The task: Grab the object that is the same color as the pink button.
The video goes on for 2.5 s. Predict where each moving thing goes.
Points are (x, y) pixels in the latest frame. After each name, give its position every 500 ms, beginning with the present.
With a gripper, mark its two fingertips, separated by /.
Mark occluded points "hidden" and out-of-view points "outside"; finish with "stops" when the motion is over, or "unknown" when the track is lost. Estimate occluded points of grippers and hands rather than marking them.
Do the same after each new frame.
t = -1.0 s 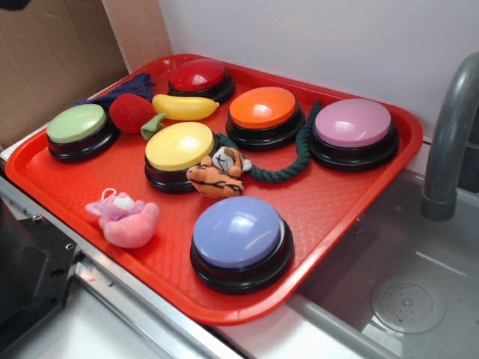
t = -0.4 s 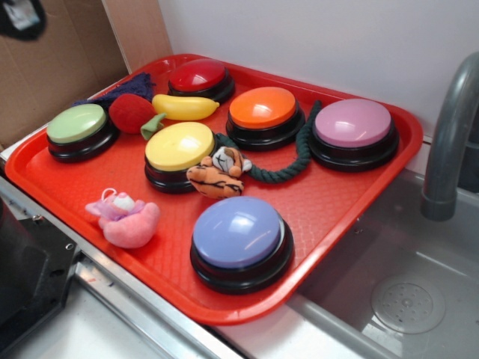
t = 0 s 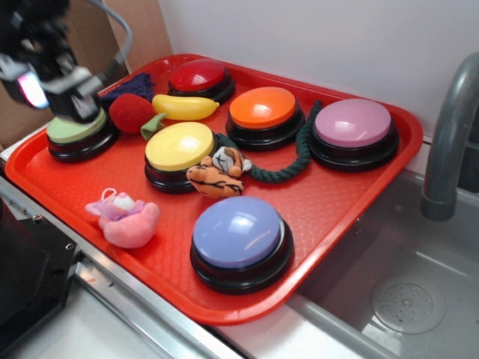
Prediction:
pink plush toy: (125, 221) (128, 223) (132, 226) (134, 227) (132, 227) (106, 188)
robot's right gripper: (44, 99)/(84, 109) (105, 174)/(145, 186) (110, 215)/(148, 227) (115, 224)/(149, 234) (107, 222)/(138, 232) (83, 158)/(116, 168)

